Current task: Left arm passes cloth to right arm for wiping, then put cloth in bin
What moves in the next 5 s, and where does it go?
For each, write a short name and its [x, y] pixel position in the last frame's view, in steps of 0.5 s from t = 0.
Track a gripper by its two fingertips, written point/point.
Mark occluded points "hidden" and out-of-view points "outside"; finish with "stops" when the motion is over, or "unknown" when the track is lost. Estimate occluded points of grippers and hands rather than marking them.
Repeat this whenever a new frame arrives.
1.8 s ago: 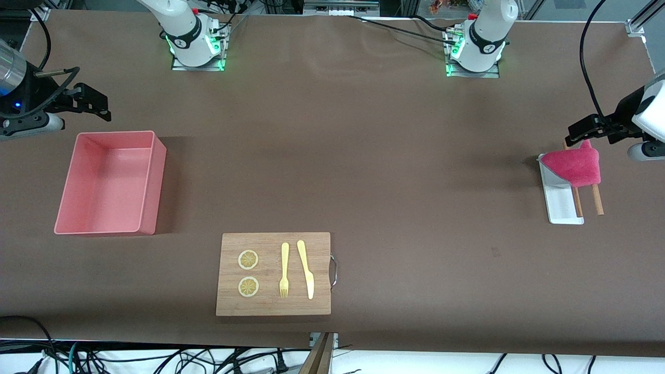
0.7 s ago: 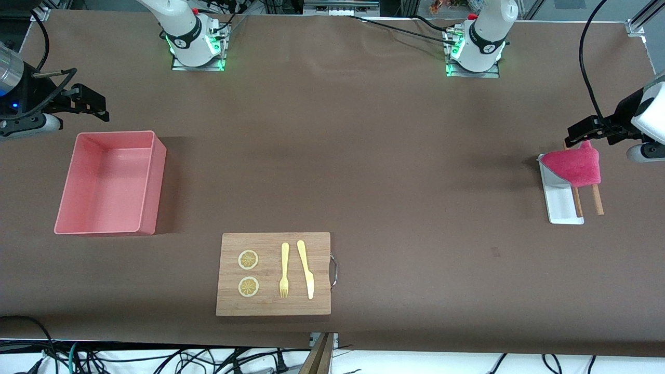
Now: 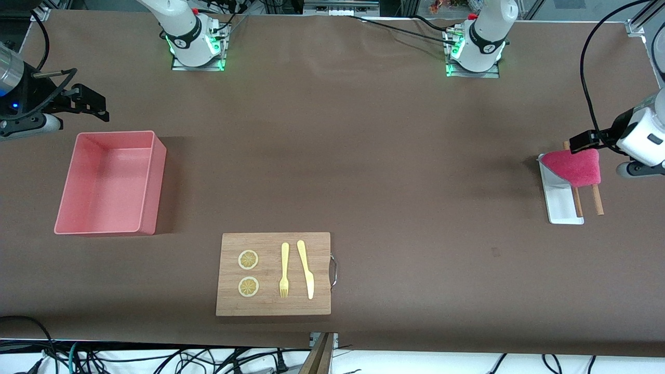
robot's left gripper: [573, 149]/[614, 145] [577, 155]/[618, 146] [554, 175]/[589, 163] [536, 182]/[565, 170] [540, 173]/[562, 161] [549, 163]/[555, 159] [550, 163]/[557, 159] [546, 164]/[554, 160] [546, 163]/[553, 158] [545, 161]/[554, 156] [550, 156]/[559, 151]
robot's right gripper: [63, 125]/[106, 118] [63, 125]/[106, 118] [63, 126]/[106, 119] [64, 126]/[106, 119] [64, 126]/[106, 119] [64, 126]/[106, 119] [64, 126]/[106, 119] [64, 127]/[106, 119] [65, 126]/[107, 119] [68, 128]/[110, 121] [83, 140]/[123, 133]

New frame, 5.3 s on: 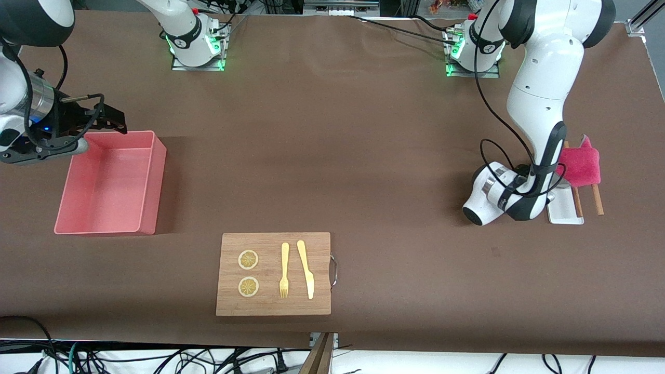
pink and grey cloth: [575, 164] [575, 164] [574, 164] [552, 164] [496, 162] [440, 160] [390, 164] [367, 170] [349, 150] stops
robot's left gripper: [551, 155]/[559, 151] [560, 158]/[560, 157] [598, 143]/[599, 143] [616, 112]/[617, 112] [537, 119]/[538, 119] [456, 130]/[457, 129] [411, 139]/[412, 138] [362, 135]/[362, 135] [340, 115]/[340, 115] [341, 110]/[341, 109] [341, 110]/[341, 109]
robot's right gripper: [84, 138]/[124, 130] [107, 131]/[141, 112] [134, 133]/[154, 101] [154, 145]/[156, 105] [190, 169]/[179, 133] [234, 173]/[227, 142] [284, 170]/[279, 138] [316, 172]/[316, 137] [324, 177]/[328, 138] [326, 182]/[332, 142] [337, 183]/[343, 149]

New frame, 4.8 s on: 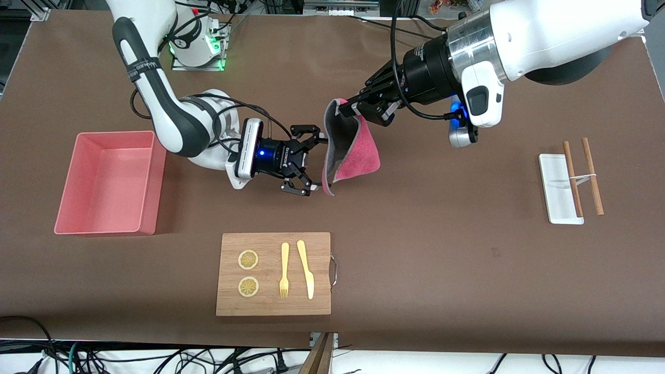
pink and grey cloth: [349, 146] [346, 146] [343, 145] [335, 147] [302, 161] [262, 168] [199, 134] [146, 108] [170, 146] [167, 141] [178, 174]
robot's left gripper: [341, 110]/[341, 109] [341, 110]/[341, 109] [341, 110]/[341, 109] [341, 110]/[341, 109] [339, 119]/[346, 101] [360, 141]/[374, 106] [417, 182]/[433, 148] [470, 215]/[489, 184] [523, 193]/[552, 171] [562, 139]/[601, 135] [540, 129]/[581, 128]
robot's right gripper: [332, 183]/[338, 144] [342, 175]/[345, 158] [343, 170]/[343, 169] [336, 174]/[336, 173] [310, 184]/[310, 183] [266, 175]/[266, 175] [203, 139]/[203, 138] [148, 107]/[148, 106] [146, 133]/[146, 132] [153, 143]/[154, 143] [172, 158]/[173, 158]

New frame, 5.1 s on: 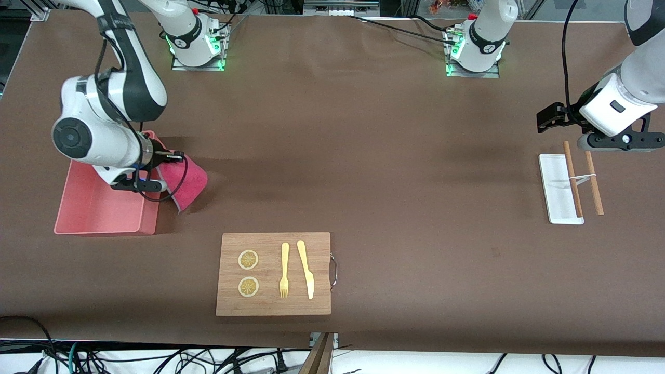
pink and grey cloth: [180, 179] [189, 179] [214, 184] [255, 186] [293, 167] [254, 182] [217, 189] [174, 193] [136, 183] [99, 169] [88, 165]
robot's left gripper: [540, 129]/[581, 129] [558, 124]/[600, 122] [589, 131]/[632, 126] [583, 132]/[625, 125] [590, 127]/[634, 120] [618, 134]/outside [611, 168]/[657, 160] [587, 155]/[632, 150] [581, 149]/[627, 144] [572, 142]/[617, 138] [567, 141]/[611, 137]
robot's right gripper: [175, 160]/[175, 160] [192, 179]/[193, 179] [215, 180]/[216, 180] [263, 170]/[263, 170] [295, 160]/[295, 160] [255, 173]/[256, 173] [203, 182]/[203, 183] [158, 186]/[158, 186] [126, 171]/[126, 171] [81, 149]/[81, 149] [70, 140]/[75, 139]

